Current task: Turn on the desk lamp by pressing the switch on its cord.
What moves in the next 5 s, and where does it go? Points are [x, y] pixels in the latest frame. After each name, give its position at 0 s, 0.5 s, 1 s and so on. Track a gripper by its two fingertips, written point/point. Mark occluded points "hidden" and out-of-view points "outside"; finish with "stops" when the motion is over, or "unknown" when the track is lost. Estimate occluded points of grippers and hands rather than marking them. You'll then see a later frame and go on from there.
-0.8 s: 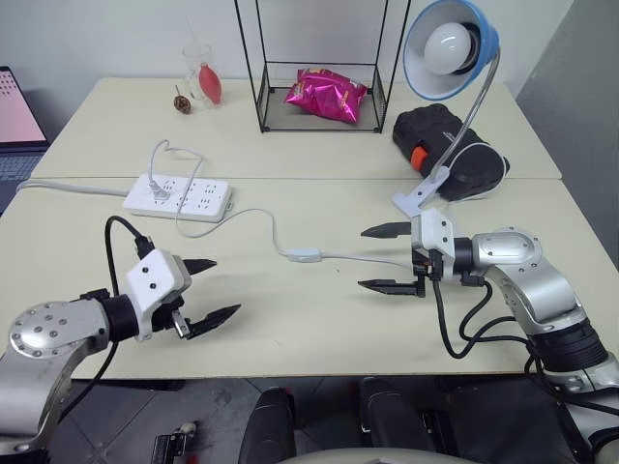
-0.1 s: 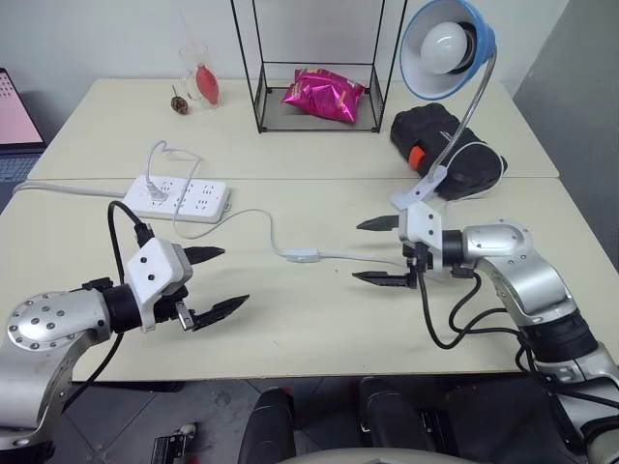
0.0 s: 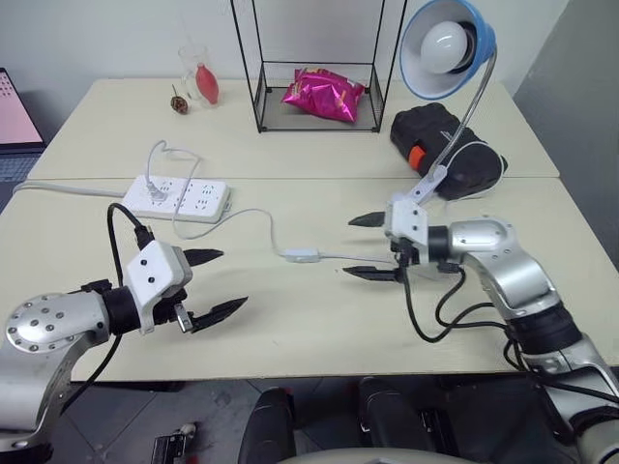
white inline cord switch: [304, 255] [304, 255] [304, 255] [307, 254] [296, 258] [293, 261] [293, 261] [295, 261] [291, 261] [299, 253] [308, 247]
left gripper: [224, 253]/[249, 297] [223, 258]/[245, 303] [223, 261]/[244, 307] [232, 253]/[251, 300] [272, 239]/[285, 286] [281, 237]/[293, 280] [290, 247]/[297, 272] [295, 255]/[298, 269] [294, 251]/[298, 272] [275, 246]/[283, 281] [261, 249]/[271, 291]
right gripper: [347, 223]/[342, 269] [326, 230]/[323, 270] [310, 241]/[309, 271] [314, 247]/[313, 259] [302, 251]/[302, 264] [299, 254]/[299, 267] [299, 254]/[299, 267] [300, 254]/[301, 266] [297, 254]/[297, 268] [304, 247]/[304, 259] [314, 241]/[314, 255]

